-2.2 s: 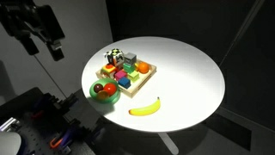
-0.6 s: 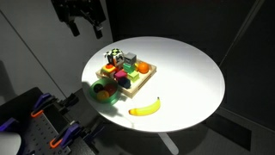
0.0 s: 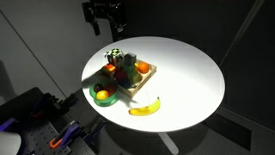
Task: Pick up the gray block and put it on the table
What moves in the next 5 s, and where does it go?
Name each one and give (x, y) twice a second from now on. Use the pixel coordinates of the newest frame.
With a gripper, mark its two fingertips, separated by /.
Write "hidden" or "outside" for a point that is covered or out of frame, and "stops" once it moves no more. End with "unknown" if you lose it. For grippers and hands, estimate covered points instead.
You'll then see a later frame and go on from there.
gripper: (118, 39)/(99, 36) (122, 39)/(103, 36) (123, 38)/(105, 36) (129, 38)/(113, 35) (135, 44)/(120, 41) (136, 52)/(122, 48) (135, 56)/(122, 52) (134, 59)/(122, 55) (134, 60)/(122, 56) (134, 58)/(127, 56) (134, 58)/(127, 55)

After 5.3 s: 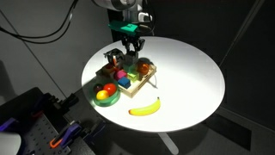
gray block: (131, 57) (139, 60) (147, 68) (150, 74) (151, 82) (151, 87) (153, 90) stops
gripper: (135, 56)/(128, 54) (143, 59)/(136, 56) (151, 67)/(144, 63) (155, 73)/(148, 69) (154, 82)/(147, 77) (155, 86)/(148, 82) (159, 87)/(147, 80) (159, 82)/(146, 74) (151, 72)/(139, 64) (140, 64)/(128, 57) (132, 56)/(119, 49)

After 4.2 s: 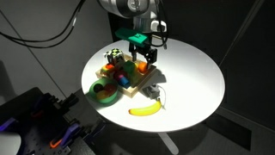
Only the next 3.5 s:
gripper: (147, 68)/(134, 61) (137, 60)/(124, 54) (129, 52)/(116, 46) (122, 42)/(109, 37) (117, 33)/(103, 29) (112, 29)/(99, 26) (107, 28)/(94, 24) unknown

